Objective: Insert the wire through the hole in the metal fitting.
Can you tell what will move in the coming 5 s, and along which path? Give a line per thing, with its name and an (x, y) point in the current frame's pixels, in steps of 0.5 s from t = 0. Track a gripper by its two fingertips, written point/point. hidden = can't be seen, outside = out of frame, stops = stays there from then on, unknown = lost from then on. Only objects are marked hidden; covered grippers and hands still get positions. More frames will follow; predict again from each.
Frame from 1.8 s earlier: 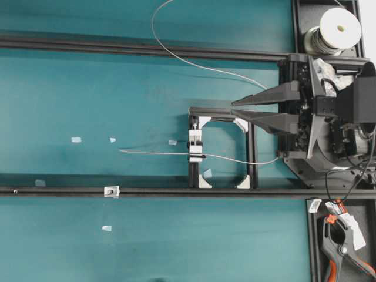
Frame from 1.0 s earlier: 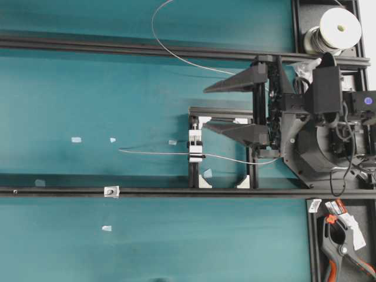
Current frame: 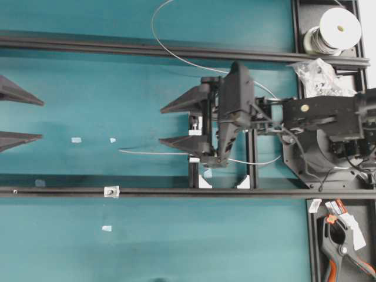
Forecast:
thin grey wire: (211, 104) (211, 104) (211, 104) (211, 104) (211, 104) (211, 103) (212, 104) (212, 102) (216, 103) (221, 106) (221, 111)
robot's left gripper: (46, 100)/(44, 142) (59, 109)/(57, 149) (60, 111)/(59, 151) (62, 114)/(60, 153) (64, 114)/(62, 153) (64, 114)/(62, 154) (64, 114)/(62, 153) (64, 114)/(62, 153) (61, 117)/(59, 157) (61, 134)/(54, 175) (61, 149)/(51, 190)
robot's right gripper: (164, 143)/(166, 109) (155, 158)/(158, 127) (152, 164)/(156, 137) (151, 165)/(156, 140) (149, 165)/(154, 141) (154, 153)/(155, 152) (153, 153)/(153, 152) (159, 140)/(159, 139) (173, 143)/(173, 142) (204, 156)/(204, 155) (202, 170)/(202, 169)

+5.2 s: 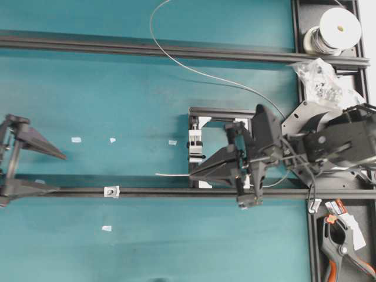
thin grey wire: (220, 113) (219, 116) (217, 118) (217, 121) (217, 121) (216, 121) (214, 120) (212, 120) (211, 120) stops
robot's left gripper: (67, 153)/(58, 193) (79, 160)/(71, 199) (81, 167)/(72, 205) (82, 168)/(73, 207) (82, 171)/(73, 209) (82, 171)/(73, 209) (82, 171)/(72, 209) stops
robot's right gripper: (197, 175)/(197, 174) (186, 185)/(186, 184) (178, 192)/(179, 191) (179, 201)/(179, 200) (179, 201)/(179, 200) (178, 202)/(178, 201) (173, 202)/(173, 201) (168, 196)/(168, 195) (163, 196)/(163, 195) (159, 195)/(159, 194) (155, 195)/(155, 194)

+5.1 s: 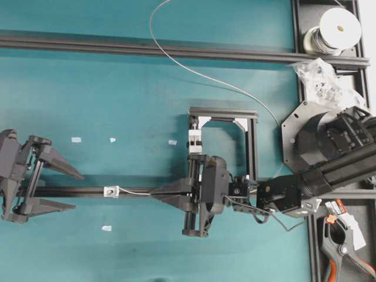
thin grey wire: (208, 120) (208, 120) (208, 121) (208, 121) (208, 121) (206, 121) (203, 121) (200, 122) (197, 122) stops
robot's left gripper: (84, 174)/(74, 212) (84, 174)/(74, 212) (85, 174)/(74, 212) (85, 174)/(74, 212) (85, 174)/(74, 212) (85, 174)/(75, 212) (88, 175)/(78, 214) (89, 175)/(78, 214) (90, 173)/(80, 212) (90, 172)/(81, 211) (99, 169)/(91, 207)
robot's right gripper: (155, 195)/(155, 194) (154, 195)/(155, 194) (155, 196)/(155, 195) (156, 198)/(156, 197) (155, 199)/(155, 198) (151, 198)/(151, 197) (144, 192)/(145, 191) (137, 194)/(137, 193) (130, 195)/(130, 194) (124, 195)/(124, 194) (124, 194)/(124, 193)

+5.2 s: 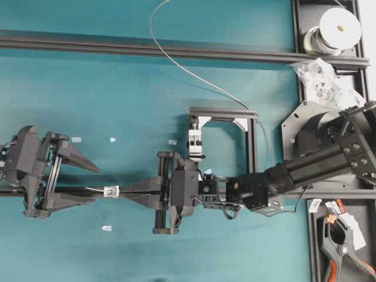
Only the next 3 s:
thin grey wire: (194, 123) (194, 123) (194, 123) (192, 123) (183, 124) (175, 126) (167, 127)
robot's left gripper: (101, 168)/(94, 206) (99, 186)/(98, 188) (97, 188)/(97, 188) (97, 189)/(97, 189) (88, 188)/(88, 188) (61, 190)/(61, 190) (41, 187)/(41, 187)
robot's right gripper: (123, 194)/(124, 193) (124, 194)/(124, 193) (124, 195)/(124, 194) (121, 205)/(123, 189) (124, 215)/(128, 179) (129, 213)/(133, 177) (129, 212)/(133, 177)

